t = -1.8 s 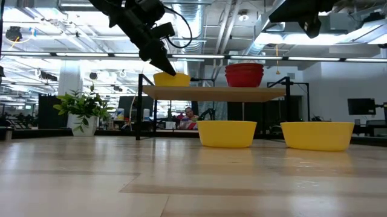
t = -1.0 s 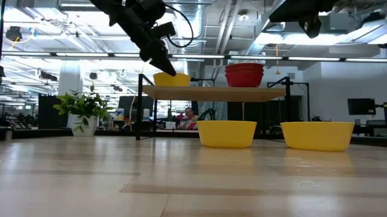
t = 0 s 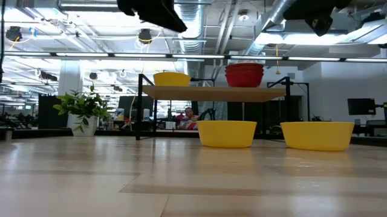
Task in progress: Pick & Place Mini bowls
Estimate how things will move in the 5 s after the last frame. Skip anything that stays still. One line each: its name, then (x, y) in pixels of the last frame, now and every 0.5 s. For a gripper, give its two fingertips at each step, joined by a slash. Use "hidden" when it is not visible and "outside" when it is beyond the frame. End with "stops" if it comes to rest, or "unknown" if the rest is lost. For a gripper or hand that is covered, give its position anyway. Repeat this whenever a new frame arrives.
yellow mini bowl: (227, 134) (227, 134) (227, 134) (227, 134) (227, 134) (226, 133) (222, 132) (215, 133) (203, 98) (189, 54) (175, 19)
robot's left gripper: (186, 31)/(182, 32) (205, 71)/(202, 74) (213, 97)/(207, 101) (211, 110)/(206, 116) (211, 115)/(205, 122) (211, 118)/(204, 125) (203, 127)/(196, 135) (204, 129)/(198, 133) (201, 131)/(200, 131) (203, 66)/(203, 66) outside
robot's right gripper: (285, 17)/(285, 17) (310, 17)/(310, 17) (322, 35)/(322, 35) (321, 35)/(321, 35) (321, 35)/(321, 35) (319, 35)/(319, 35) (319, 35)/(319, 35) (318, 35)/(318, 35) (318, 35)/(318, 35) (315, 35)/(315, 35) (311, 32)/(311, 32)

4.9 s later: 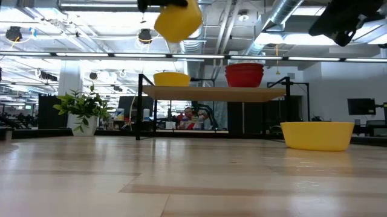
yellow mini bowl: (178, 19) (161, 19) (165, 38) (171, 60) (172, 68) (171, 73) stops
robot's left gripper: (186, 6)/(186, 6) (163, 11)/(163, 11) (172, 26)/(173, 26) (178, 57)/(178, 57) (180, 61)/(180, 61) (177, 68)/(177, 68) (177, 69)/(179, 69) (179, 67)/(181, 67) (176, 53)/(178, 52) (171, 23)/(173, 15) (159, 20)/(157, 8)
robot's right gripper: (312, 34)/(312, 34) (295, 16)/(295, 16) (280, 26)/(280, 26) (278, 31)/(278, 31) (279, 32)/(279, 32) (279, 33)/(279, 33) (279, 33)/(279, 33) (279, 33)/(279, 33) (281, 31)/(281, 31) (303, 47)/(303, 47) (354, 82)/(354, 82)

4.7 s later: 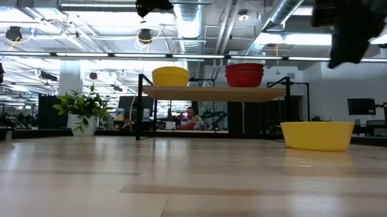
yellow mini bowl: (317, 136) (317, 136) (317, 136) (317, 136) (317, 136) (317, 136) (317, 136) (317, 136) (309, 131) (302, 132) (297, 134)
robot's left gripper: (172, 9)/outside (163, 23)/(161, 10) (178, 18)/(178, 6) stops
robot's right gripper: (330, 66)/(330, 66) (347, 87)/(347, 87) (331, 91)/(331, 91) (334, 91)/(334, 91) (345, 83)/(345, 83) (349, 82)/(347, 83) (353, 84)/(345, 89) (361, 112)/(352, 113) (354, 131)/(346, 130) (348, 121)/(340, 120) (317, 113)/(311, 110)

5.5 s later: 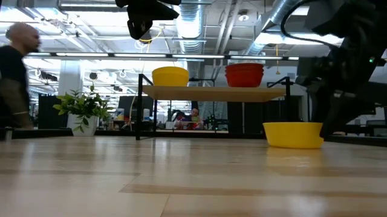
yellow mini bowl: (294, 135) (298, 131) (270, 78) (265, 56) (261, 59) (260, 68) (255, 66) (246, 64) (237, 65) (213, 58) (182, 24)
robot's left gripper: (178, 17)/(179, 5) (179, 17)/(177, 7) (181, 22)/(179, 17) (194, 45)/(189, 47) (217, 39)/(212, 45) (226, 58)/(218, 65) (228, 54)/(222, 58) (224, 57)/(223, 57) (227, 54)/(227, 54) (214, 56)/(214, 56) outside
robot's right gripper: (322, 136)/(314, 132) (314, 126)/(314, 126) (291, 67)/(291, 67) (288, 30)/(288, 30) (287, 37)/(287, 37) (287, 49)/(287, 49) (285, 48)/(285, 48) (275, 44)/(275, 44) (267, 27)/(253, 34) (260, 4)/(254, 7) outside

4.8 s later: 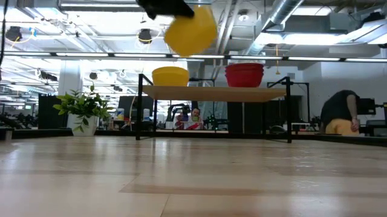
yellow mini bowl: (191, 31) (169, 15) (162, 30) (165, 46) (166, 55) (167, 62) (168, 65) (170, 68) (170, 70) stops
robot's left gripper: (194, 17)/(194, 16) outside (168, 19)/(168, 19) (168, 36)/(168, 36) (170, 50)/(170, 50) (172, 55)/(172, 55) (173, 57)/(173, 57) (171, 60)/(172, 60) (172, 60)/(172, 60) (170, 51)/(170, 51) (173, 57)/(174, 58)
robot's right gripper: outside (287, 10)/(284, 18) (294, 31)/(290, 40) (277, 35)/(277, 42) (273, 38)/(274, 44) stops

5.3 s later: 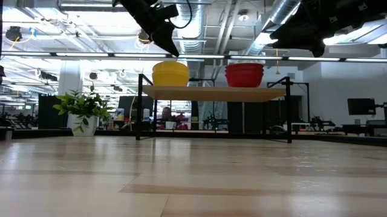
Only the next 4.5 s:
robot's left gripper: (176, 55)/(177, 55) (172, 65)/(173, 66) (179, 49)/(180, 49) outside outside (129, 14)/(128, 8) (113, 40)/(112, 34) (110, 51)/(108, 46) stops
robot's right gripper: (271, 38)/(272, 45) (271, 39)/(273, 46) (271, 39)/(273, 46) (282, 11)/(281, 21) (307, 4)/(304, 13) (317, 17)/(313, 26) (321, 30)/(316, 39) (321, 42)/(316, 50) (320, 58)/(315, 66) (320, 58)/(315, 67)

